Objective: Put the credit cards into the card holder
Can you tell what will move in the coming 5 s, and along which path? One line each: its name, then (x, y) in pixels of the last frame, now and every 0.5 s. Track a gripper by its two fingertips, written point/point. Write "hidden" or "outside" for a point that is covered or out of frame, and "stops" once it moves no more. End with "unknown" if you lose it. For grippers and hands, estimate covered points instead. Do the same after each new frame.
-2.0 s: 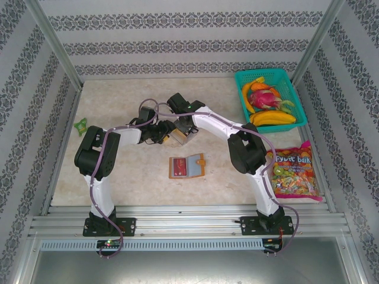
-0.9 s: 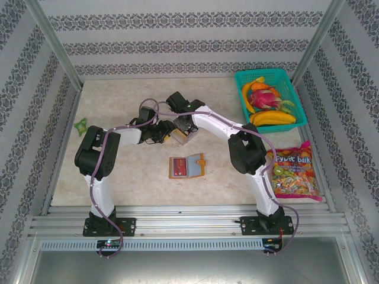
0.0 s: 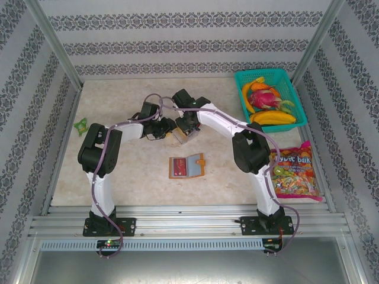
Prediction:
clear plastic card box: (185, 131) (190, 131) (192, 135) (194, 137) stops
black credit card: hidden (189, 130) (192, 134) (194, 137) stops
robot's left gripper: (171, 132)/(176, 128) (178, 130)/(181, 129) (182, 136)/(185, 135) stops
robot's right gripper: (187, 125)/(189, 125) (195, 127)/(200, 125) (194, 130)/(202, 127) (196, 135)/(204, 132) (197, 133)/(205, 130) (197, 132)/(202, 130) (198, 131)/(200, 130) (198, 130)/(199, 129) (195, 132)/(201, 129) (194, 136)/(201, 134) (189, 135)/(196, 135)

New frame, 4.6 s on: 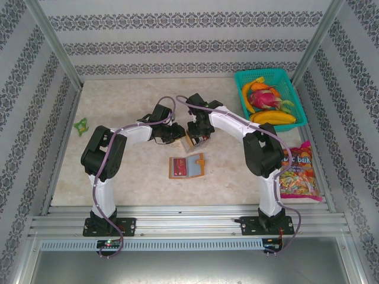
robot's right gripper: (194, 136)/(200, 134) (189, 135)/(196, 135) (188, 135)/(196, 136) (188, 132)/(196, 133) (190, 132)/(196, 132) (192, 133)/(197, 134) (193, 132)/(196, 133) (195, 133)/(196, 133) (196, 133)/(197, 133) (202, 131)/(203, 131) (203, 131)/(203, 131)

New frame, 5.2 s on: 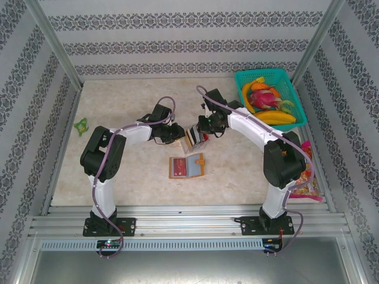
robot's right gripper: (202, 131)/(202, 131) (201, 130)/(202, 130) (197, 131)/(197, 131) (199, 129)/(200, 129) (196, 133)/(196, 133) (195, 133)/(199, 132) stops

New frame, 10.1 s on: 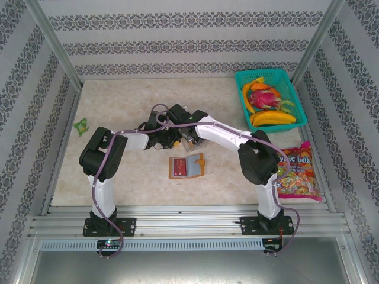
black credit card: (194, 135) (195, 134) (197, 124) (192, 119) (193, 114) (191, 139) (197, 162) (203, 162) (202, 166) (203, 165) (202, 161)
robot's left gripper: (180, 141)/(185, 136) (179, 141)/(185, 136) (179, 135)/(186, 129) (189, 121)/(190, 118) (191, 113)/(191, 112) (176, 136)/(181, 130) (168, 159)/(177, 155) (173, 160)/(182, 157) (169, 161)/(179, 157) (177, 160)/(181, 158) (180, 159)/(182, 158)
robot's right gripper: (196, 128)/(197, 128) (199, 127)/(200, 127) (201, 123)/(201, 123) (196, 117)/(197, 118) (194, 112)/(196, 114) (198, 127)/(198, 128) (197, 159)/(197, 159) (204, 159)/(205, 159) stops

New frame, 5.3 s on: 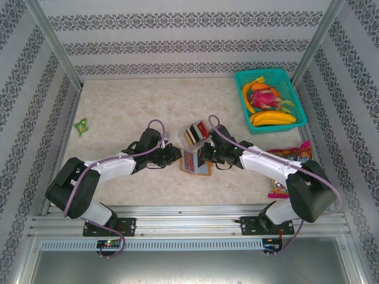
black credit card: (201, 157) (191, 154) (190, 155) (189, 156) (187, 157) (187, 157) (190, 158) (193, 158) (196, 159) (198, 163) (196, 163)
robot's left gripper: (182, 157)/(183, 156) (181, 157)/(184, 156) (182, 158)/(182, 158) (182, 159)/(182, 158) (182, 159)/(182, 158) (182, 159)/(182, 158) (182, 158)/(182, 158) (180, 159)/(180, 159) (177, 165)/(177, 165) stops
robot's right gripper: (202, 155)/(202, 155) (192, 152)/(192, 152) (189, 150)/(189, 150) (190, 153)/(191, 154) (189, 154)/(190, 154) (188, 155)/(188, 155) (192, 154)/(192, 154) (207, 157)/(207, 157) (197, 158)/(198, 158) (198, 162)/(199, 162) (195, 161)/(195, 161)

